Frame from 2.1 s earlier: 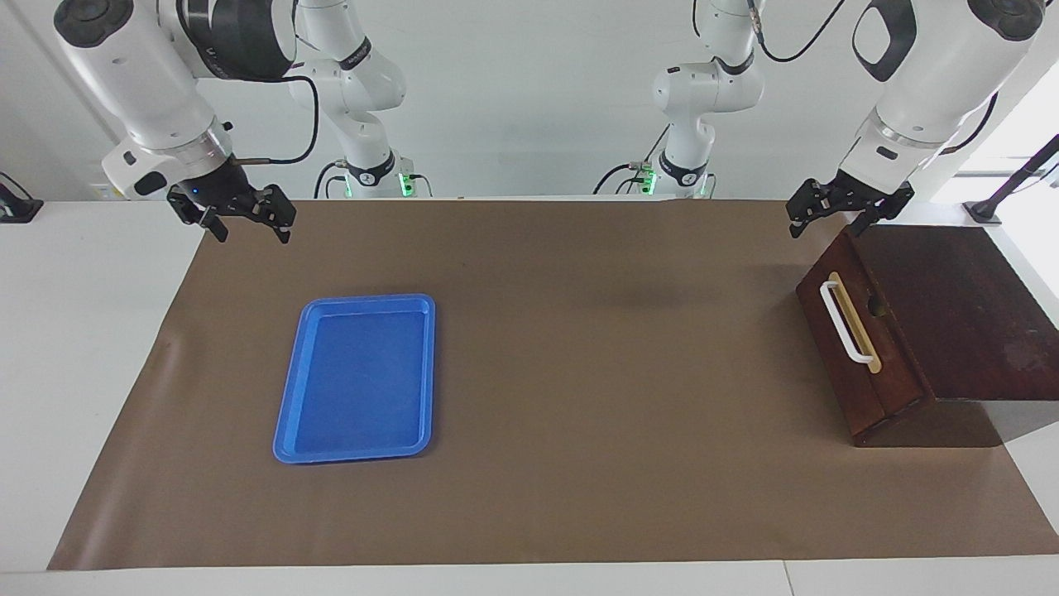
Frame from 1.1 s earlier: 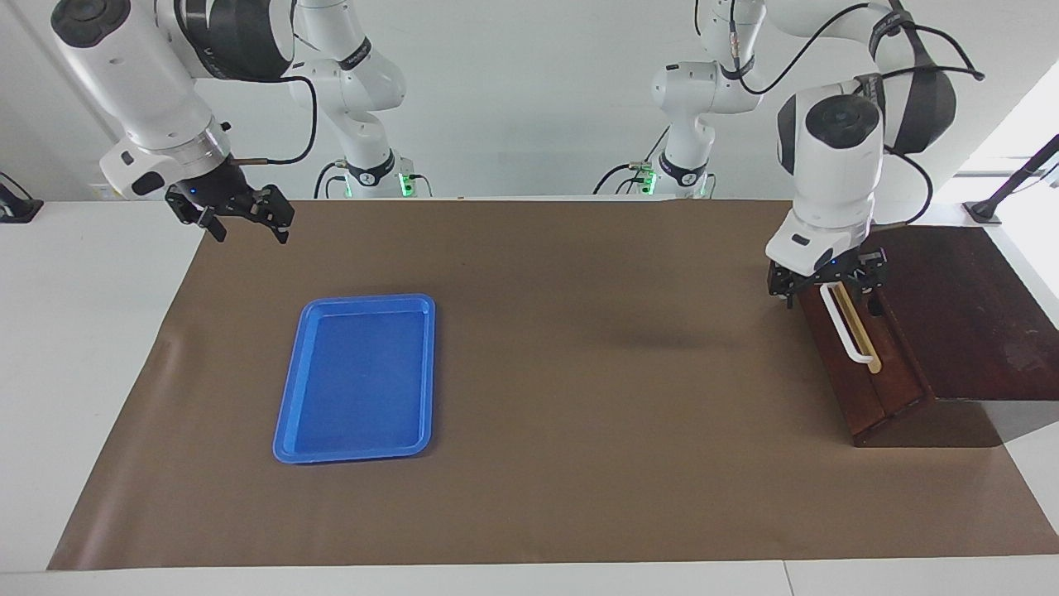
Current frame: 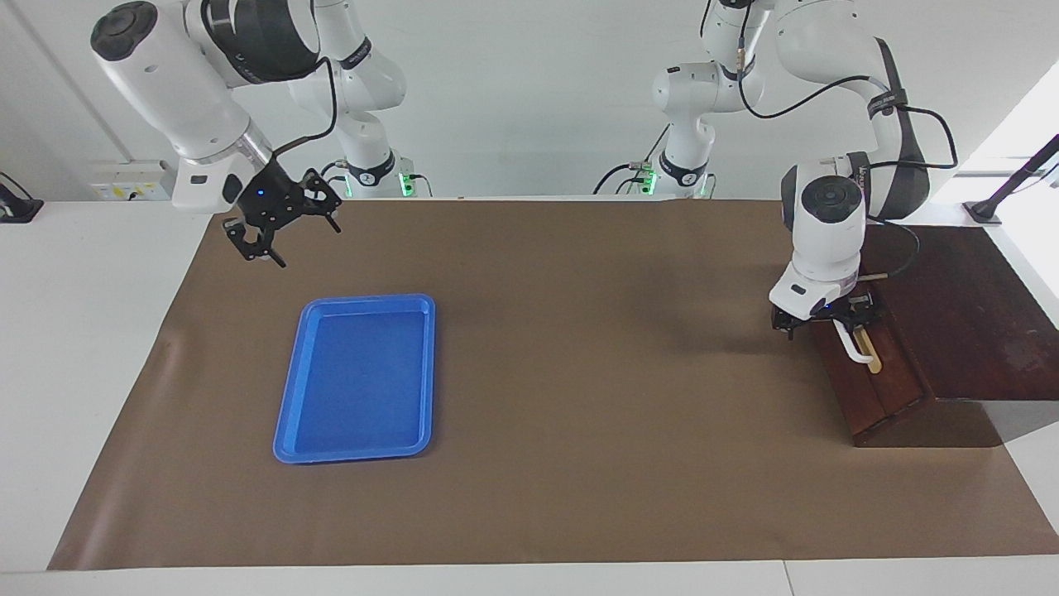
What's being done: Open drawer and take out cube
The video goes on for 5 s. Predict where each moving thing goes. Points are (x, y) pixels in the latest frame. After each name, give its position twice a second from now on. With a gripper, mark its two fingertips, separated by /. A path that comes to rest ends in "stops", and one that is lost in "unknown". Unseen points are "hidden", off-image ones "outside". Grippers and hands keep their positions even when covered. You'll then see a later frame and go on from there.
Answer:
yellow cube: hidden (859, 305) (827, 305) (814, 305) (814, 305) (814, 305) (813, 305) (812, 305) (812, 305) (800, 293) (784, 277)
wooden drawer with white handle: (917, 328) (886, 329) (850, 329) (836, 329) stops
robot's left gripper: (795, 336)/(848, 332) (762, 346)/(813, 337) (718, 346)/(766, 336) (712, 341)/(761, 330) (761, 320)/(800, 295) (849, 311)/(856, 271) (829, 316)/(824, 276) (834, 320)/(825, 280) (832, 320)/(824, 283) (829, 314)/(823, 291) (826, 288)/(816, 262)
robot's right gripper: (287, 263)/(337, 231) (358, 262)/(388, 216) (407, 252)/(420, 204) (446, 237)/(452, 190) (455, 249)/(454, 206) (456, 249)/(452, 215) (464, 253)/(459, 218) (492, 263)/(486, 224) (524, 271)/(514, 233) (562, 273)/(555, 233) (579, 278)/(571, 238)

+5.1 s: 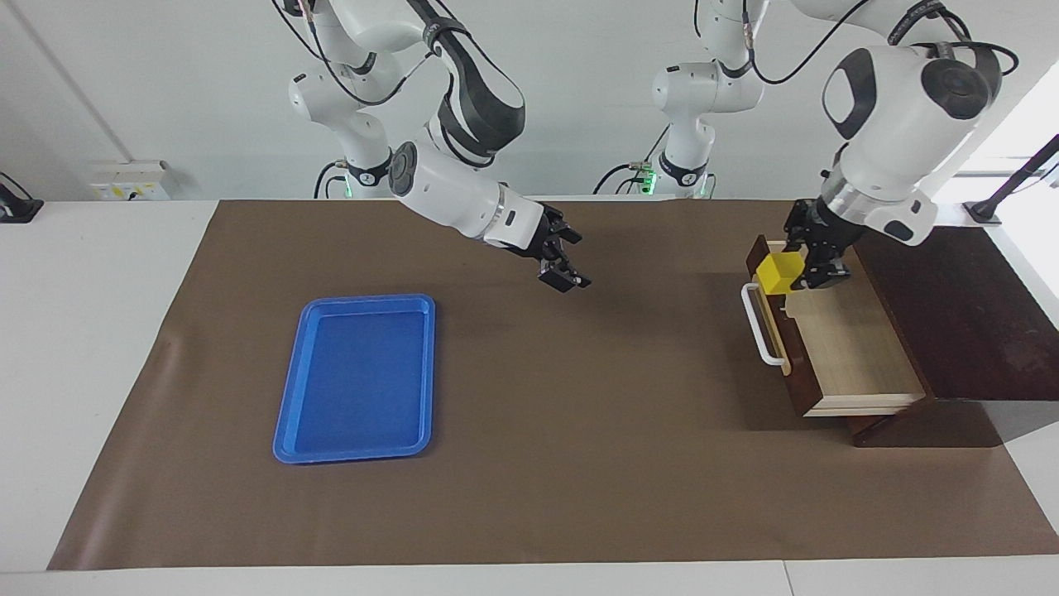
yellow cube: (779, 273) (678, 266) (641, 263) (628, 261) (622, 260) (622, 259) (624, 257) (626, 256) (585, 274) (492, 312) (402, 353)
robot's left gripper: (799, 286)/(787, 260) (689, 280)/(679, 256) (652, 273)/(643, 250) (641, 274)/(633, 251) (639, 274)/(630, 252) (639, 272)/(630, 250) (640, 271)/(631, 249) (697, 277)/(676, 238) (729, 287)/(712, 248) (742, 328)/(733, 289) (791, 334)/(778, 295)
robot's right gripper: (587, 283)/(579, 242) (602, 292)/(592, 251) (612, 292)/(601, 252) (622, 283)/(609, 244) (624, 281)/(611, 243) (624, 278)/(616, 255) (625, 277)/(617, 255) (627, 276)/(619, 253) (603, 286)/(596, 261) (470, 342)/(470, 315) (389, 374)/(393, 348)

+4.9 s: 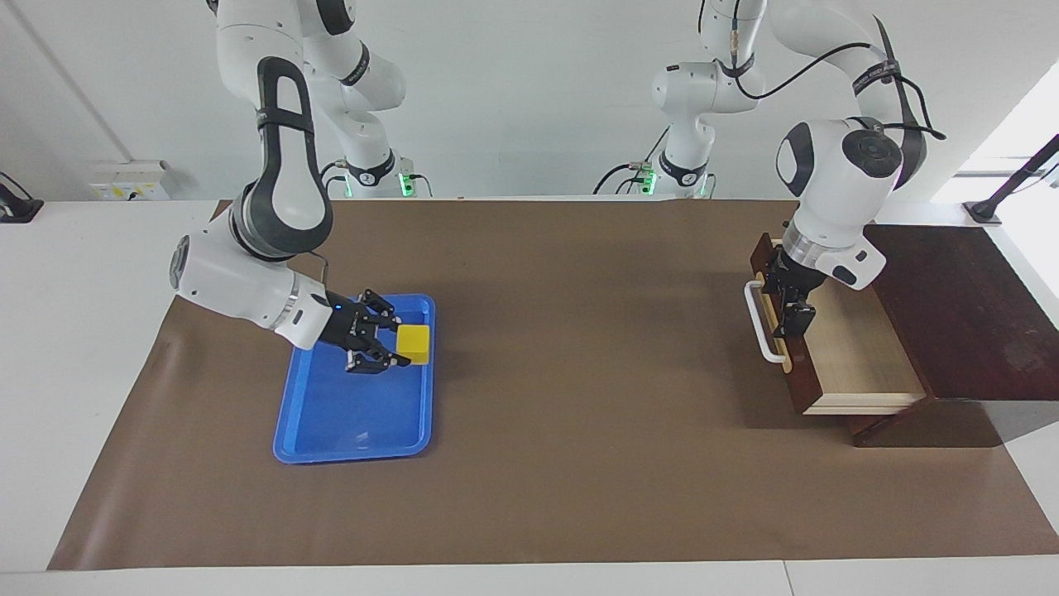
yellow cube: (412, 343) (376, 378) (384, 386) stops
wooden drawer with white handle: (837, 328) (889, 328) (918, 328) stops
robot's left gripper: (782, 334)/(770, 295) (851, 332)/(828, 293) (881, 327)/(854, 289) (888, 305)/(873, 263) (807, 250)/(841, 223) (793, 247)/(842, 236) (795, 239)/(849, 232) stops
robot's right gripper: (408, 363)/(410, 337) (371, 397)/(375, 372) (383, 404)/(388, 379) (385, 406)/(390, 382) (378, 410)/(386, 367) (368, 381)/(383, 333) (328, 324)/(365, 276) (273, 240)/(331, 214) (233, 213)/(295, 211) (229, 238)/(291, 237) (242, 231)/(301, 229)

